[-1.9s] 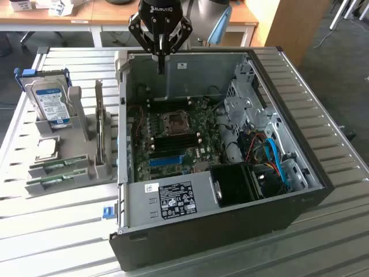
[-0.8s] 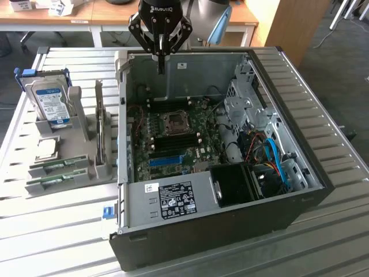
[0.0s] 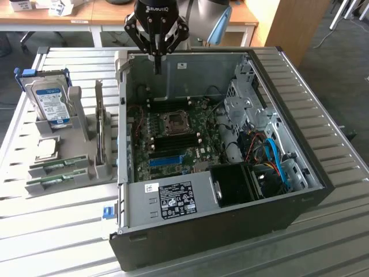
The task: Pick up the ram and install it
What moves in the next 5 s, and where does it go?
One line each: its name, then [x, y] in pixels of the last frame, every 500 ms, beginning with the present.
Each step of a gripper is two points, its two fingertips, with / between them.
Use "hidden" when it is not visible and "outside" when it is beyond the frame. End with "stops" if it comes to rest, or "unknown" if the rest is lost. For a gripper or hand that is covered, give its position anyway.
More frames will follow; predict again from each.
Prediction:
black Robotiq gripper: [156, 74]/[160, 74] [152, 74]/[155, 74] [148, 74]/[151, 74] [143, 75]/[147, 75] [138, 75]/[142, 75] [132, 76]/[135, 76] [125, 76]/[129, 76] [118, 77]/[122, 77] [111, 77]/[115, 77] [104, 77]/[108, 77] [96, 78]/[100, 78]

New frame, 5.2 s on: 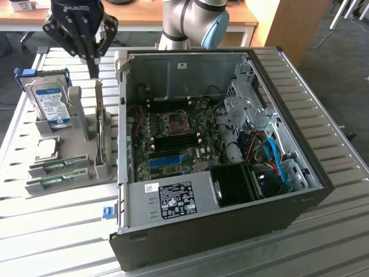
black Robotiq gripper: [92, 78]/[96, 78] [86, 79]/[90, 78] [78, 79]/[82, 79] [70, 80]/[74, 80] [62, 80]/[66, 80] [54, 81]/[58, 81] [46, 81]/[50, 81] [40, 82]/[44, 82] [37, 82]/[41, 82] [34, 82]/[38, 82] [32, 83]/[36, 82]

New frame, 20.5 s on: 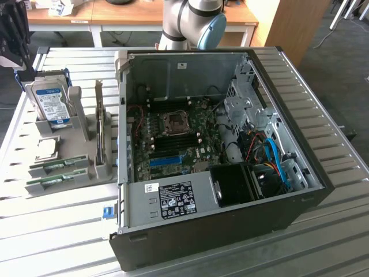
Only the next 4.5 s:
black Robotiq gripper: [27, 81]/[29, 79] [28, 83]/[30, 80] [29, 84]/[30, 82] [29, 85]/[31, 83] [29, 85]/[31, 83] [29, 85]/[31, 83] [29, 87]/[31, 84] stops

